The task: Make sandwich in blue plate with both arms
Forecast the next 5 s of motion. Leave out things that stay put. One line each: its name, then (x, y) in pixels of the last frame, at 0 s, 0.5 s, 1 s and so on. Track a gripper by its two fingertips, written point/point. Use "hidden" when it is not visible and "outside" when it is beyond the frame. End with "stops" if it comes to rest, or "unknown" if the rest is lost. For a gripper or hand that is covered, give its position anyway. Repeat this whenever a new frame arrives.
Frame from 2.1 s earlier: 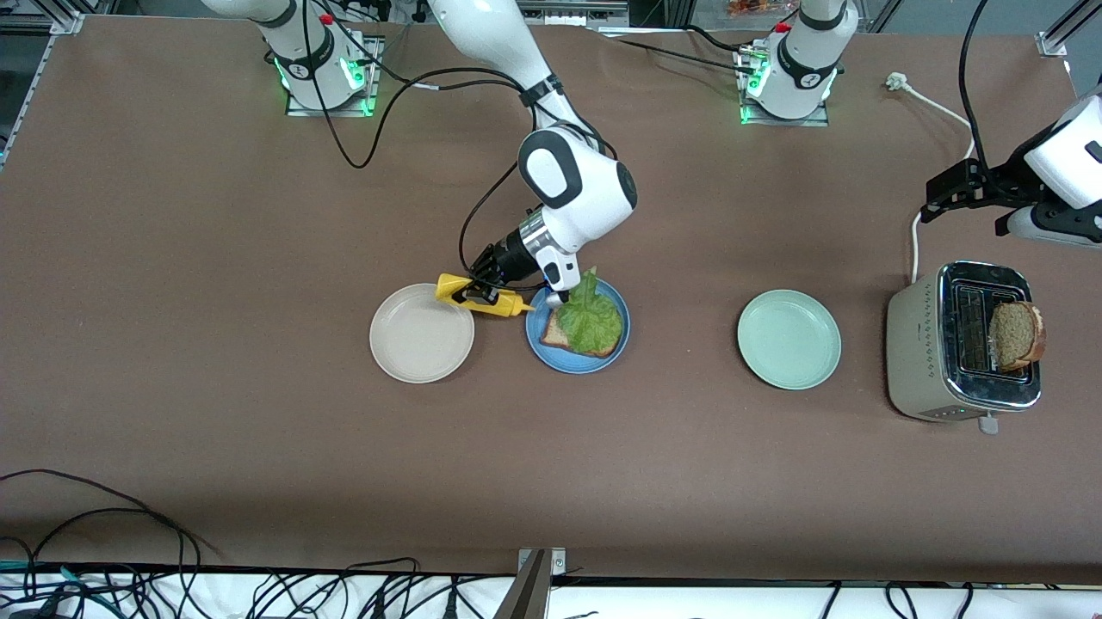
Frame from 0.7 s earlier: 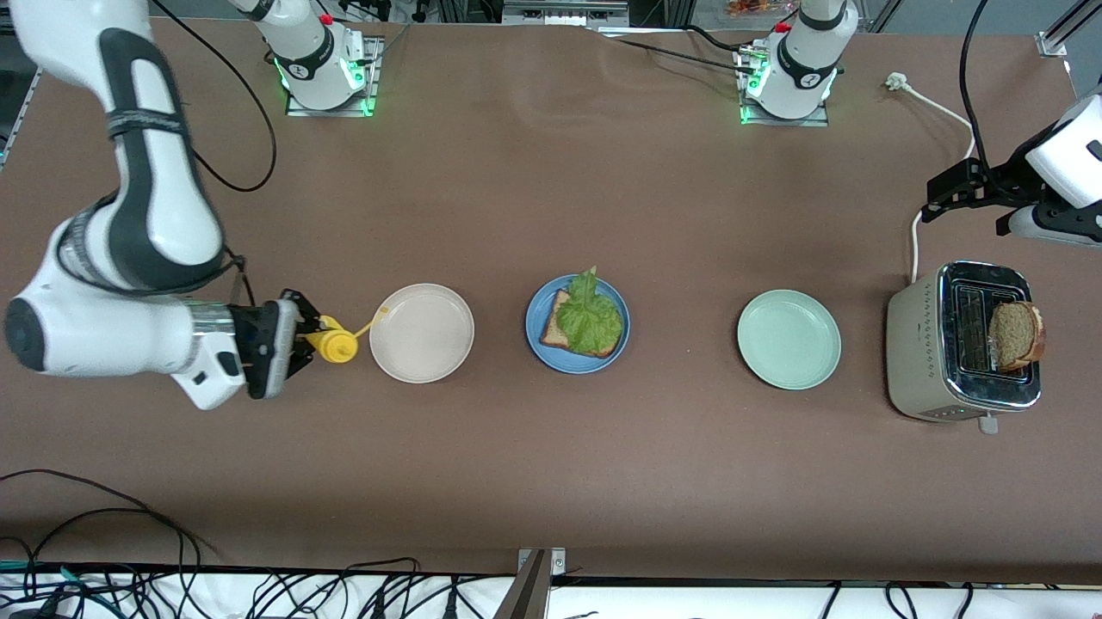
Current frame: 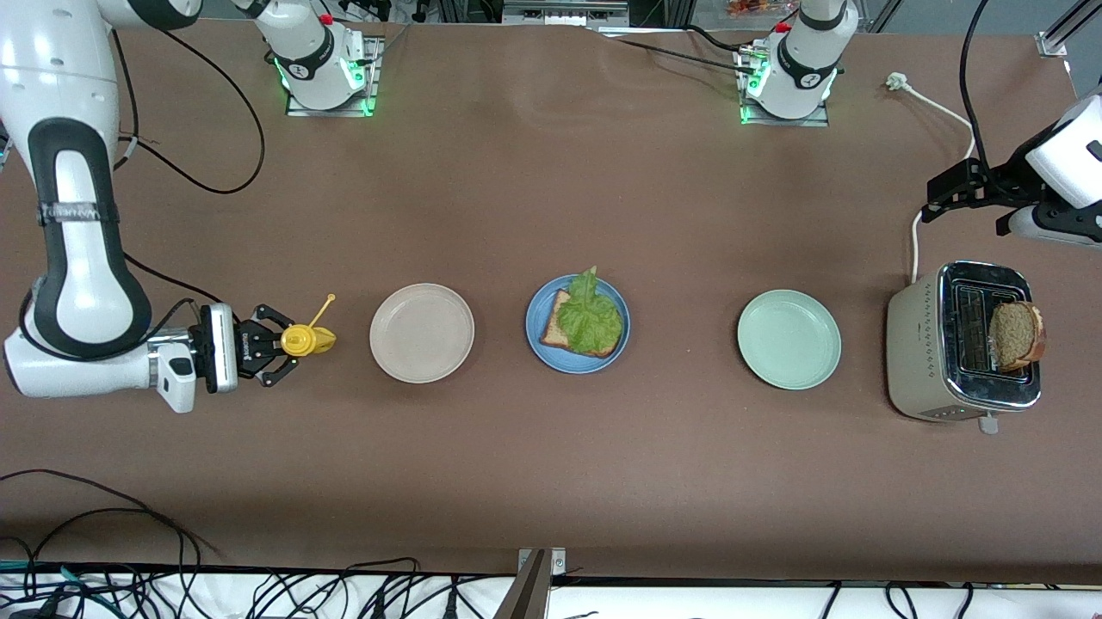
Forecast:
yellow mustard bottle: (308, 340) (323, 344) (333, 345) stops
robot's left gripper: (927, 215)/(995, 227) (926, 215)/(995, 227) (930, 216)/(998, 227) (930, 216)/(999, 227) (930, 215)/(999, 227) (930, 215)/(999, 227) (930, 215)/(999, 227) (931, 215)/(999, 226) (946, 216)/(1015, 226) (946, 216)/(1014, 226) (954, 217)/(1024, 225)
robot's right gripper: (321, 343)/(320, 337) (342, 347)/(341, 342) (349, 350)/(348, 345) (338, 370)/(335, 334) (228, 372)/(230, 323) (142, 329)/(165, 283) (126, 267)/(170, 238) (106, 212)/(164, 199) (84, 195)/(148, 185) (73, 194)/(140, 188) (60, 190)/(130, 186)

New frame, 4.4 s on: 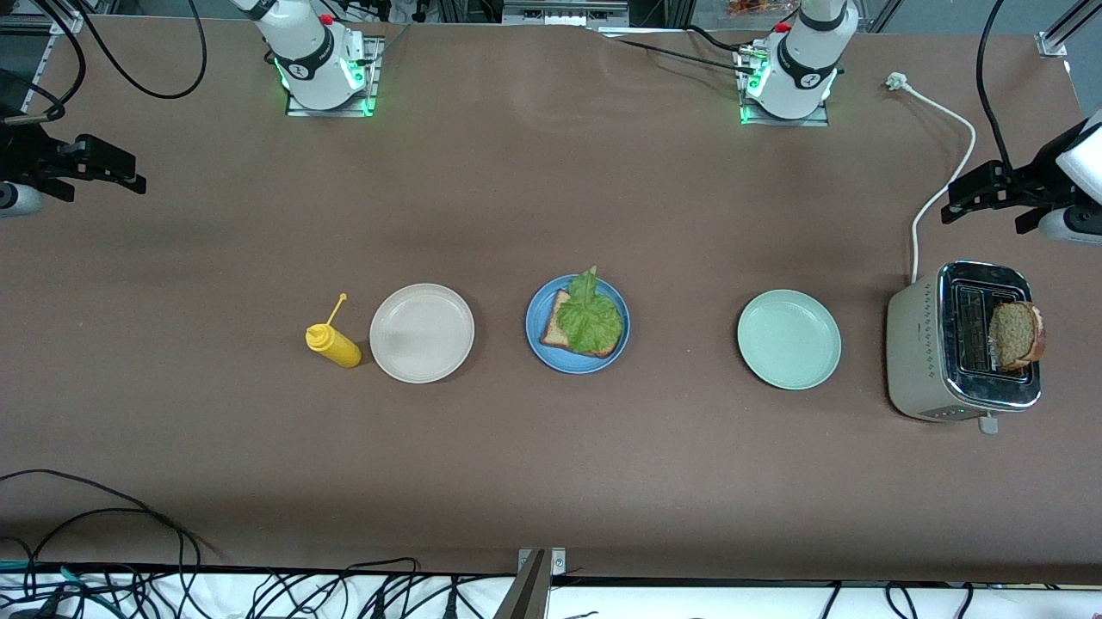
brown bread slice: (1014, 335) (1014, 335) (1014, 335) (1014, 335) (1014, 335) (1014, 335) (1016, 334) (1019, 331) (996, 322) (926, 298) (837, 275)
robot's left gripper: (946, 216)/(1014, 226) (947, 216)/(1016, 225) (973, 222)/(1046, 228) (1001, 250)/(1073, 260) (1019, 283)/(1089, 295) (1017, 316)/(1080, 332) (1009, 331)/(1060, 347) (1018, 334)/(1028, 338) (1046, 318)/(1052, 321) (1050, 284)/(1056, 287) (865, 272)/(869, 277)
robot's right gripper: (75, 195)/(141, 188) (62, 191)/(131, 186) (41, 187)/(113, 184) (38, 187)/(111, 184) (37, 186)/(110, 183) (37, 185)/(110, 183) (37, 185)/(110, 182) (36, 185)/(110, 182) (36, 184)/(110, 182) stops

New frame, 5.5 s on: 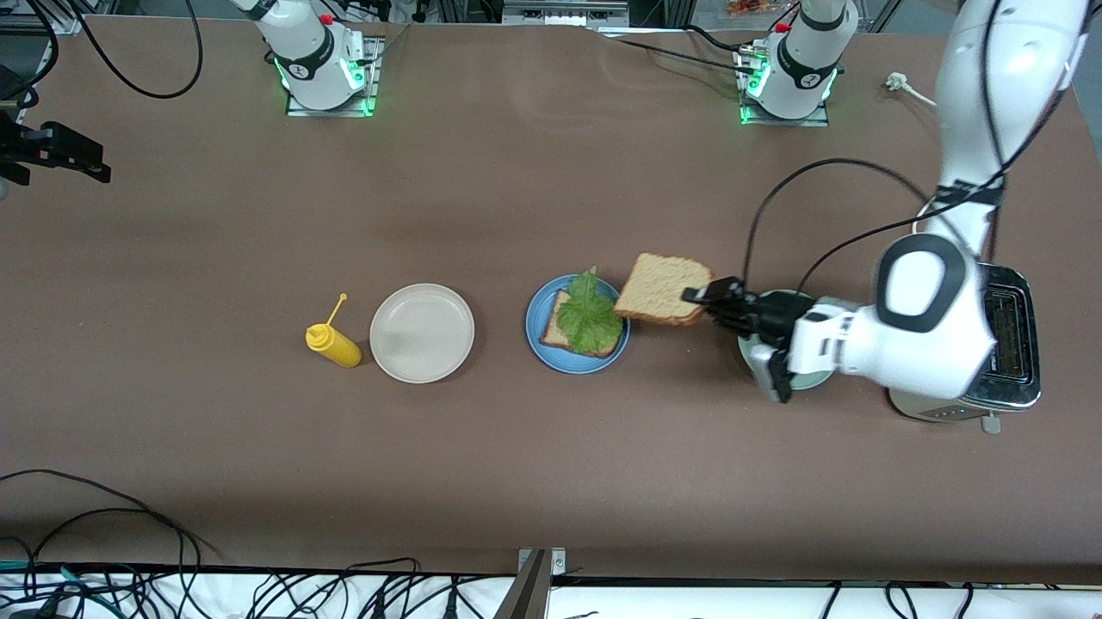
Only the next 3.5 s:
brown bread slice: (665, 289) (592, 293) (582, 302) stops
robot's left gripper: (683, 293)/(685, 297) (609, 299)/(611, 302) (599, 310)/(600, 313) (604, 316)/(612, 336) (634, 320)/(657, 351) (702, 330)/(741, 363) (812, 310)/(869, 342) (878, 225)/(948, 249)

